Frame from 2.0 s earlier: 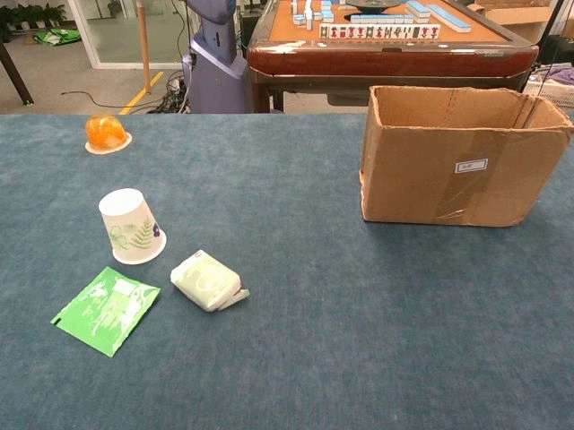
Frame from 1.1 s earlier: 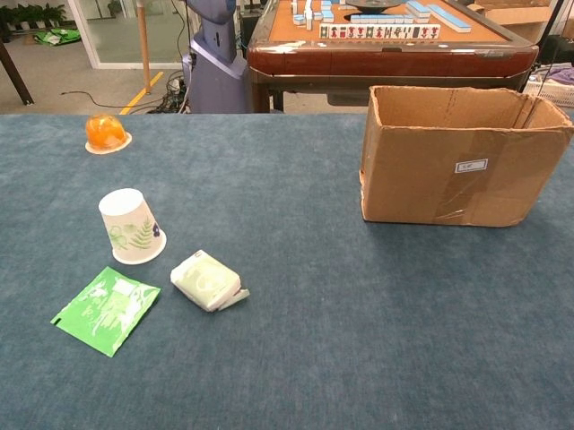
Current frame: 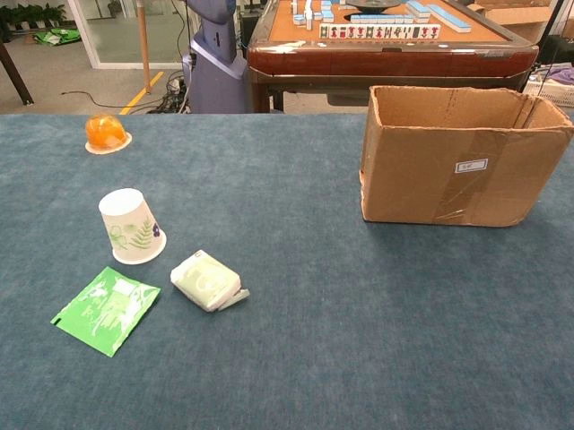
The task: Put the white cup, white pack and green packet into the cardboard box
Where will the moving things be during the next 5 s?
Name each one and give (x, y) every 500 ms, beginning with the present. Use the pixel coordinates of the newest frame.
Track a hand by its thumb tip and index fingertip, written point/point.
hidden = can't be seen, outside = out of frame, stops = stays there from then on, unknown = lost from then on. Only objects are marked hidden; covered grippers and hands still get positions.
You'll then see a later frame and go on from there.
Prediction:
brown cardboard box: (461, 156) (425, 154) (365, 153) (322, 151) (293, 146) (259, 142) (241, 140) stops
right robot hand: outside (518, 209)/(515, 130) (472, 204)/(460, 136) (426, 187)/(412, 138) (388, 173)/(378, 135) (349, 168)/(340, 130) (330, 165)/(321, 125) (381, 165)/(358, 95) outside outside outside

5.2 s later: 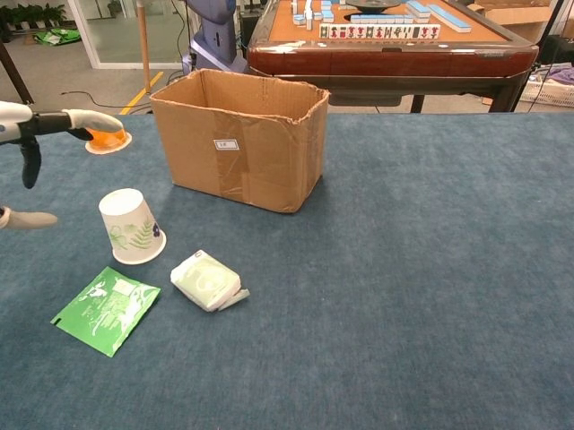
white paper cup with leaf print: (132, 227) (132, 227) (132, 227) (127, 226) (97, 197) (61, 75) (133, 20) (207, 59) (217, 129) stops
left robot hand: (56, 219)/(121, 127) (95, 234)/(158, 159) (118, 240)/(174, 182) (114, 247)/(155, 205) (97, 214)/(118, 189) (64, 91)/(87, 63) (130, 23)/(151, 4) (197, 57)/(217, 16) (183, 80)/(215, 11) (116, 117)/(174, 40) (36, 198)/(106, 134)

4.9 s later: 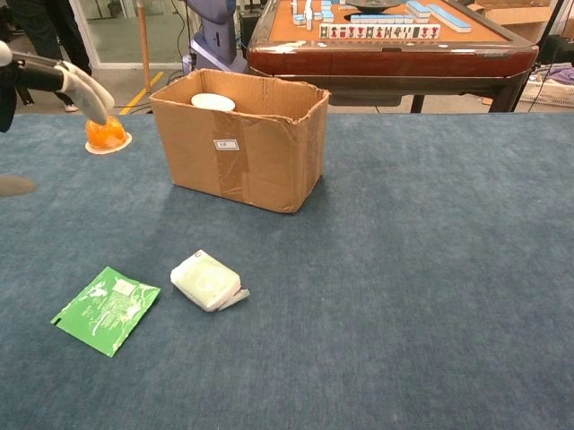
white tissue pack: (207, 281) (207, 281) (207, 281) (207, 281) (207, 281) (207, 281) (204, 285) (199, 292) (182, 288) (160, 269) (141, 155)
left robot hand: (34, 186)/(105, 122) (49, 270)/(116, 213) (108, 283)/(163, 242) (151, 287)/(202, 252) (169, 291)/(220, 254) (180, 297)/(227, 260) (180, 300)/(222, 268) (178, 303)/(210, 278) (167, 298)/(190, 275) (148, 280)/(171, 256) (134, 169)/(152, 137)

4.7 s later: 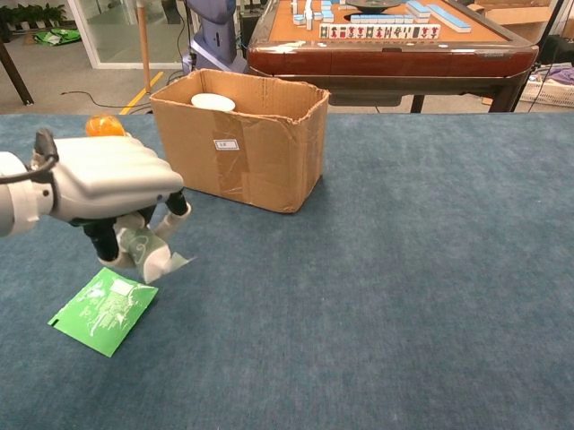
white tissue pack: (145, 251) (139, 107) (192, 68) (244, 44) (288, 83) hidden hidden hidden hidden hidden hidden
left robot hand: (134, 262)/(159, 236) (135, 123)/(149, 88) (187, 88)/(196, 51) (237, 66)/(244, 27) (274, 80)/(292, 25) (258, 87)/(286, 2) (183, 116)/(229, 34) (100, 186)/(158, 119) (79, 255)/(149, 193) (65, 308)/(141, 251) (66, 324)/(137, 268)

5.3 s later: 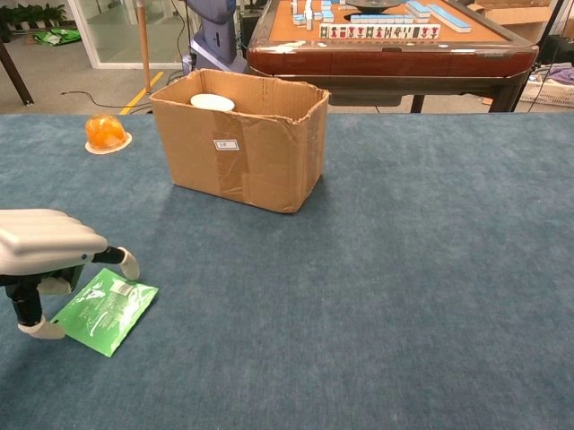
green packet: (104, 312) (100, 310) (101, 311) (93, 315) (76, 290) (69, 219) (119, 90) (198, 61) (238, 65) (249, 64) (257, 77)
left robot hand: (64, 334)/(134, 279) (64, 340)/(132, 286) (68, 341)/(133, 288) (76, 339)/(121, 298) (82, 307)/(99, 283) (78, 234)/(91, 210) (133, 111)/(138, 81) (206, 78)/(211, 48) (244, 80)/(260, 39) (254, 84)/(283, 15) (247, 85)/(267, 16)

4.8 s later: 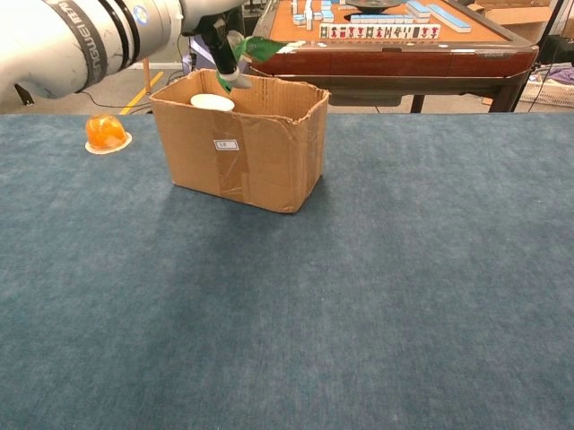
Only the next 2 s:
green packet: (246, 58) (273, 105) (279, 115) stops
left robot hand: (249, 85)/(278, 0) (243, 84)/(250, 40) (200, 98)/(237, 28) (59, 134)/(106, 45) outside

